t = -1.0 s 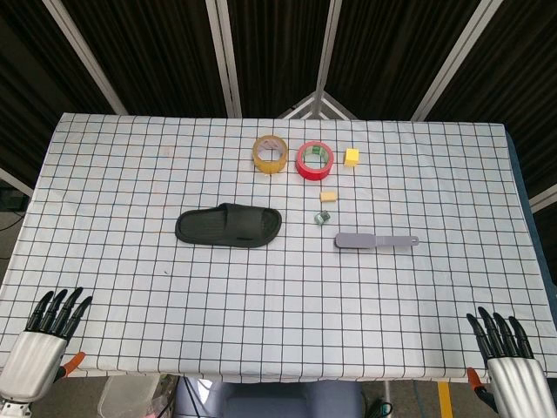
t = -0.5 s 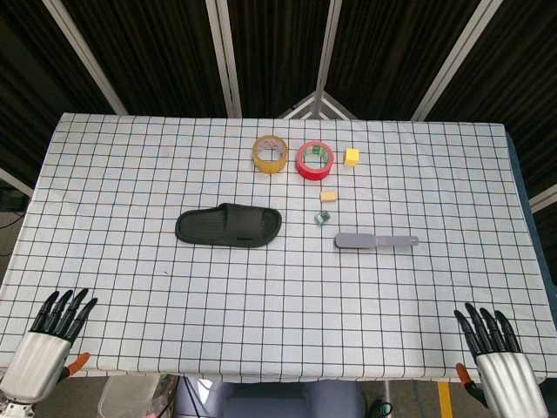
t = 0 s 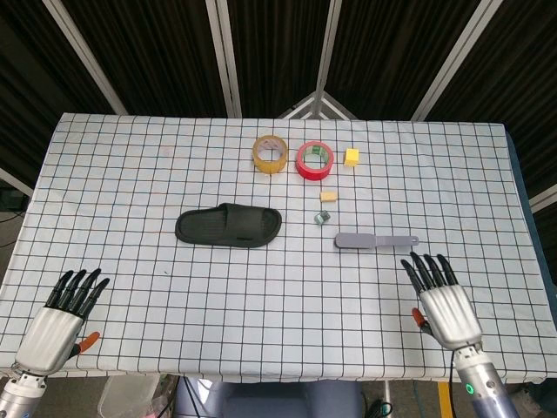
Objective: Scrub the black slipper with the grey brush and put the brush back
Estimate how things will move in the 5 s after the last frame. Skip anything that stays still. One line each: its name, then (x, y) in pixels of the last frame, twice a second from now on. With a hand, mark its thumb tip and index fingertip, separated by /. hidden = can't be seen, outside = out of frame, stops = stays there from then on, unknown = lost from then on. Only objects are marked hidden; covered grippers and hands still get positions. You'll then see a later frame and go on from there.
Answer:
grey brush: (375, 240) (375, 240) (375, 240) (375, 240) (377, 239) (377, 241) (375, 241) (366, 236) (335, 227) (305, 226) (275, 226)
left hand: (97, 334)/(108, 279) (98, 324)/(108, 269) (88, 313)/(94, 258) (85, 311)/(90, 254) (86, 311)/(91, 255) (86, 311)/(91, 255) (90, 310)/(96, 255) (112, 295)/(124, 249) (154, 268)/(172, 230) (166, 259)/(182, 224) (162, 261)/(178, 226)
right hand: (414, 309)/(402, 260) (373, 271)/(356, 229) (354, 257)/(339, 224) (355, 253)/(343, 224) (359, 251)/(348, 225) (358, 251)/(349, 226) (356, 250)/(348, 227) (347, 245)/(338, 223) (318, 238)/(307, 214) (286, 238)/(276, 214) (257, 238)/(249, 214)

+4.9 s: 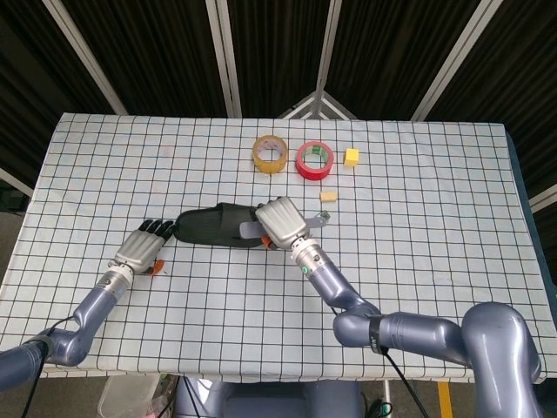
grey brush: (282, 226) (255, 226) (255, 229) (267, 226) (262, 231) (257, 232) (283, 224) (290, 221) (332, 224) (361, 236) (372, 245)
left hand: (162, 261)/(178, 226) (163, 260)/(179, 226) (163, 261)/(178, 226) (162, 262)/(177, 227) (162, 262)/(177, 228) (160, 262)/(176, 227) (159, 263)/(173, 227) (163, 270)/(177, 227) (144, 283)/(152, 224) (132, 292)/(139, 234) (128, 298)/(134, 240)
right hand: (264, 238)/(255, 214) (238, 237)/(232, 213) (238, 239)/(232, 216) (248, 236)/(242, 214) (244, 241)/(237, 218) (239, 243)/(232, 220) (264, 234)/(257, 211) (272, 232)/(262, 207) (313, 237)/(303, 208) (342, 246)/(332, 218) (355, 253)/(342, 221)

